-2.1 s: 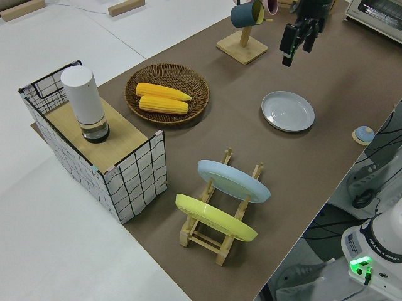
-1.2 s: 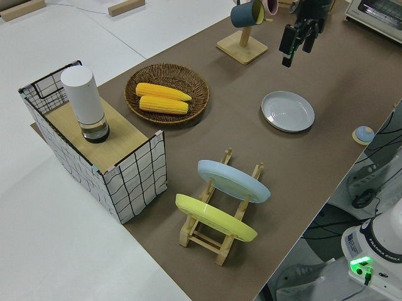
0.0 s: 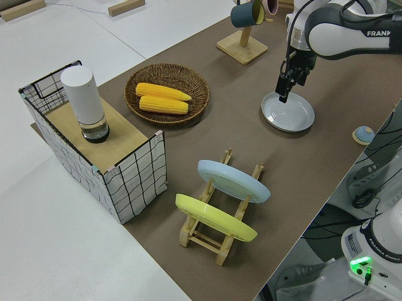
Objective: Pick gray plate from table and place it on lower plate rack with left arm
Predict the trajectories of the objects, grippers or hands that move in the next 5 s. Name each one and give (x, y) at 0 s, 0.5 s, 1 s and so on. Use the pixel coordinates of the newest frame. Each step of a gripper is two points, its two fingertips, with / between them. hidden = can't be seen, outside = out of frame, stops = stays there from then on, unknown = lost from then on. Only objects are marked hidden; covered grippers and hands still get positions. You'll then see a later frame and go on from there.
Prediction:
gray plate: (288, 112) (288, 112) (288, 112) (288, 112) (288, 111) (288, 111) (289, 111) (289, 110) (291, 110) (292, 107) (293, 104)
black robot gripper: (283, 102)/(300, 85) (281, 113)/(298, 96) (280, 124)/(297, 108) (277, 129)/(293, 114) (275, 132)/(289, 118) (275, 131)/(287, 120) (276, 130)/(284, 123) (277, 129)/(281, 125) (277, 129)/(279, 126) (279, 122)/(281, 119) (281, 114)/(283, 111)

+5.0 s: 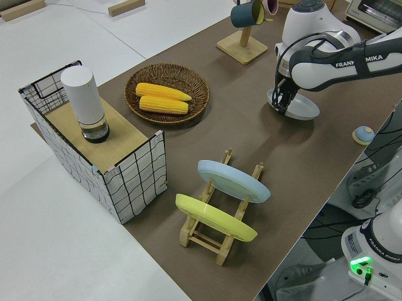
gray plate: (293, 104) (292, 96) (290, 87) (289, 80) (282, 87) (276, 94) (271, 100) (267, 113) (263, 127) (261, 133) (258, 139)
black robot gripper: (281, 114)/(283, 111) (280, 106)/(281, 102) (279, 97)/(280, 93) (278, 89)/(279, 85) (277, 92)/(279, 88) (276, 95)/(278, 91) (273, 98)/(275, 95) (271, 109)/(271, 106) (268, 120)/(268, 117) (266, 127)/(267, 124) (265, 134)/(265, 131)

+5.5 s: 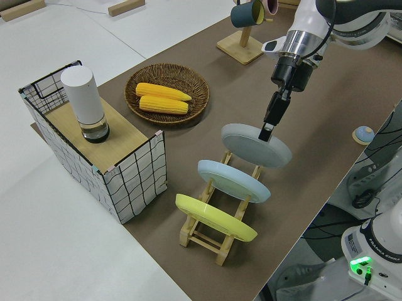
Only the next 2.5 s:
gray plate: (256, 145) (253, 148) (250, 151) (247, 154) stops
black robot gripper: (263, 140)/(264, 137) (263, 143)/(262, 138) (262, 145)/(259, 139) (261, 145)/(258, 138) (260, 132)/(258, 124) (271, 97)/(272, 85)

